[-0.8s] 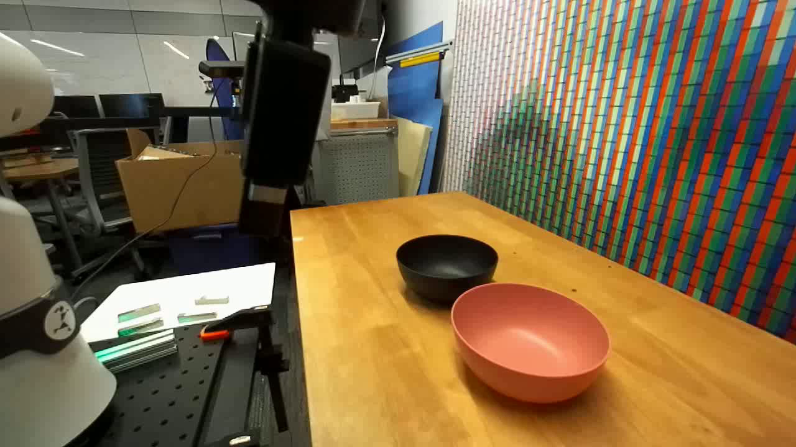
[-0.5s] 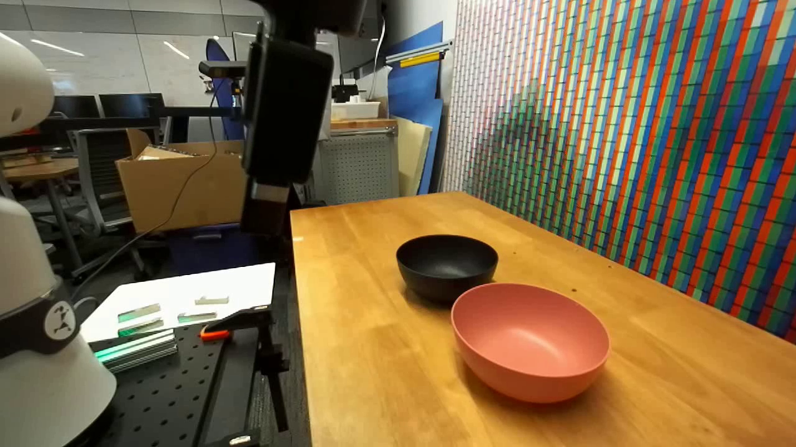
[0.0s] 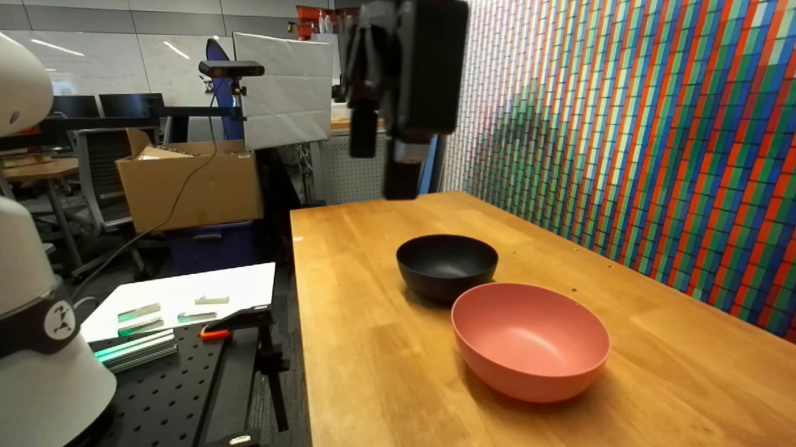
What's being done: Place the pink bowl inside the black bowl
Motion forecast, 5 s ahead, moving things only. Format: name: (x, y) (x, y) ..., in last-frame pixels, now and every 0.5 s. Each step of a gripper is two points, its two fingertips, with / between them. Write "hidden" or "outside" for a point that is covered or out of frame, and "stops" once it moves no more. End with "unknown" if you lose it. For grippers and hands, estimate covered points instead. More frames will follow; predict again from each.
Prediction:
pink bowl: (530, 341) (530, 341) (530, 341) (531, 341) (533, 345) (567, 360) (579, 359) (551, 312) (516, 270) (487, 247) (489, 235)
gripper: (398, 200)/(362, 162) (534, 226)/(484, 202) (544, 284)/(504, 258) (535, 302)/(502, 277) (525, 314)/(510, 301) (531, 318)/(528, 316) (536, 317)/(533, 315) (510, 264)/(508, 263) (484, 233)/(482, 232) (460, 210)/(459, 209) (464, 200)/(463, 199)

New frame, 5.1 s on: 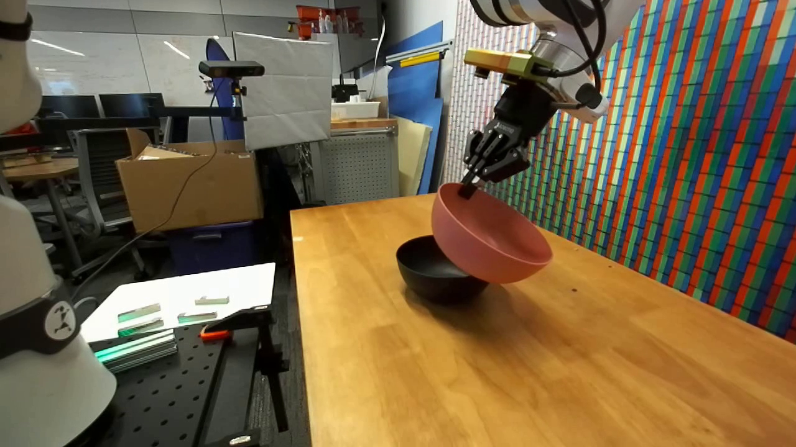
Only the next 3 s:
pink bowl: (490, 233) (456, 240) (439, 248) (450, 256) (460, 265) stops
black bowl: (446, 267) (445, 267) (447, 270) (454, 279) (462, 287) stops
gripper: (464, 199)/(462, 198) (448, 202)/(446, 201) (406, 224)/(402, 222) (441, 248)/(424, 233) (538, 226)/(507, 203) (599, 144)/(549, 137) (613, 101)/(549, 106)

